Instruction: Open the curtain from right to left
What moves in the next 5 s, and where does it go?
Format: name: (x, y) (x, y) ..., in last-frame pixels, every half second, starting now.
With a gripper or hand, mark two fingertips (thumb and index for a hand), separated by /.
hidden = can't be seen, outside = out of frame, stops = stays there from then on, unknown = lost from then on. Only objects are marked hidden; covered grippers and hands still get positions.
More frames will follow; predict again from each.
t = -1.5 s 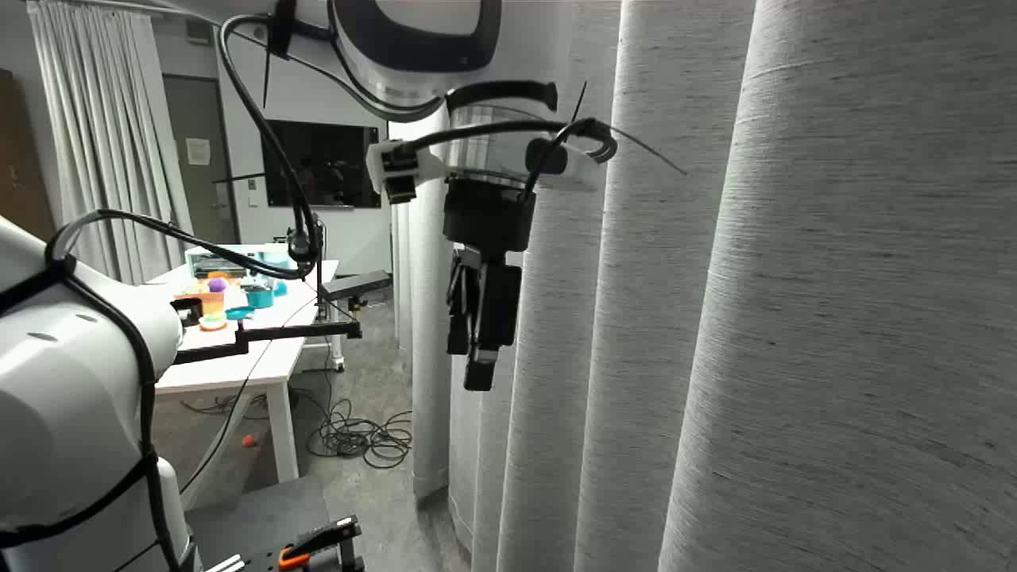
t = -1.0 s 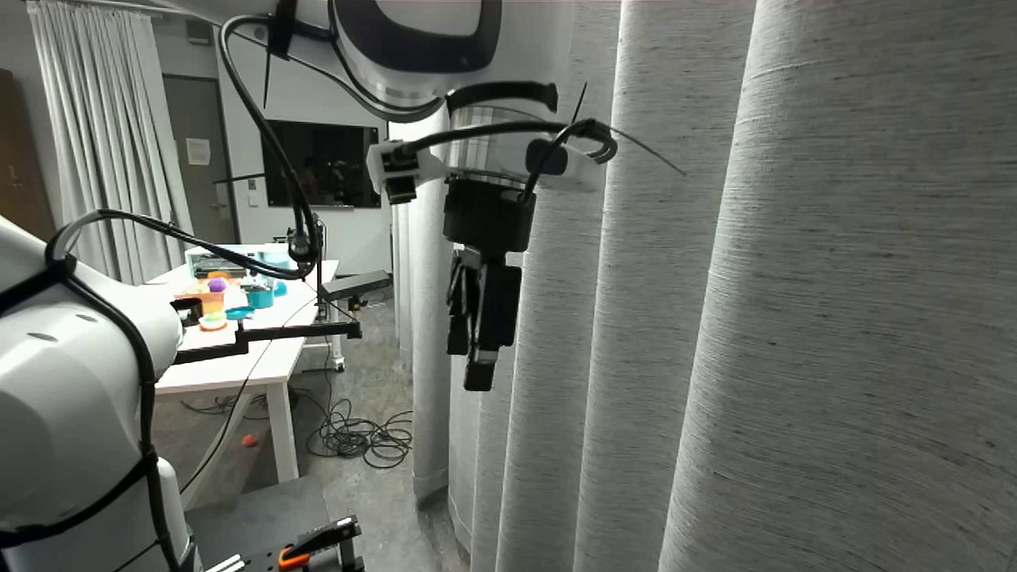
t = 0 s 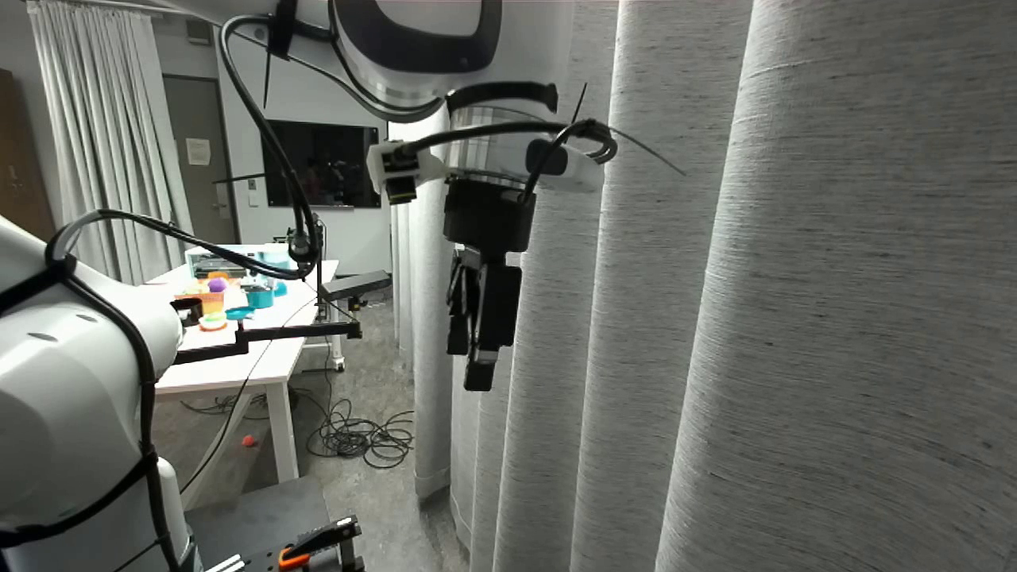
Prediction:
grey fabric curtain: (715, 283) (715, 283) (715, 283) (715, 283) (715, 283) (715, 283) (715, 283) (710, 283) (676, 280) (642, 278) (606, 276)
black two-finger gripper: (477, 388)/(458, 353) (553, 363)/(523, 332) (629, 339)/(589, 310) (702, 282)/(649, 263) (736, 229)/(675, 221) (764, 260)/(701, 244) (778, 270)/(713, 250) (801, 205)/(729, 198) (756, 198)/(697, 188) (711, 191)/(664, 177) (665, 185)/(628, 170)

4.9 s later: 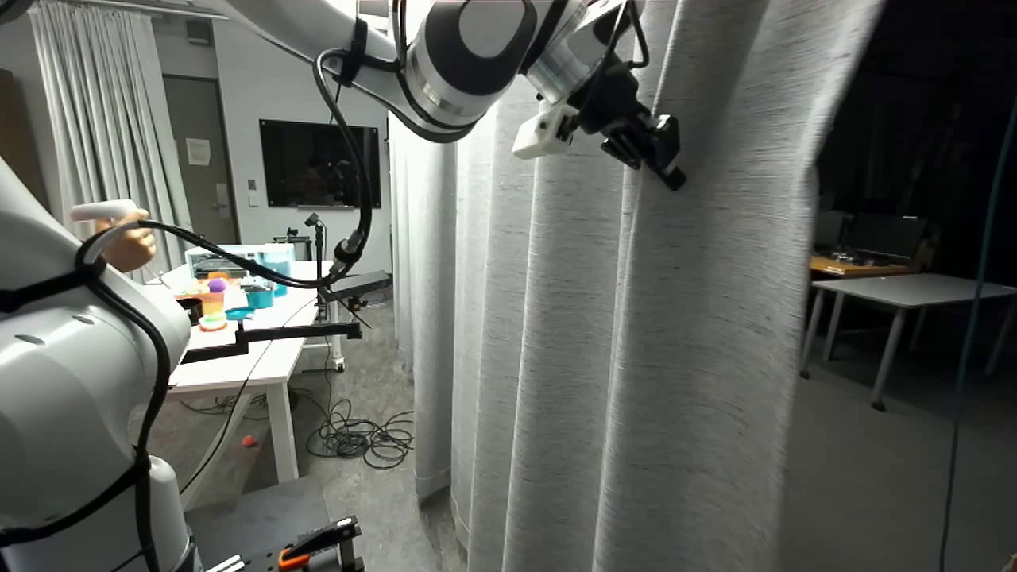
grey fabric curtain: (617, 276) (576, 275) (536, 274) (500, 273) (484, 272) (467, 270) (460, 270) (458, 270) (470, 272) stops
white VR controller: (110, 221) (135, 228) (160, 234) (180, 240) hidden hidden hidden (151, 242) (161, 245) (163, 250) (159, 254)
black two-finger gripper: (679, 186)/(640, 170) (626, 182)/(596, 169) (573, 179)/(551, 169) (525, 176)/(510, 168) (495, 174)/(483, 166) (465, 172)/(457, 164) (456, 172)/(448, 164) stops
human hand: (105, 219)/(145, 214) (131, 228)/(166, 225) (157, 236)/(187, 236) (178, 243)/(203, 245) outside outside outside (156, 242)/(176, 242) (164, 245)/(187, 244) (163, 250)/(190, 250) (156, 254)/(186, 257)

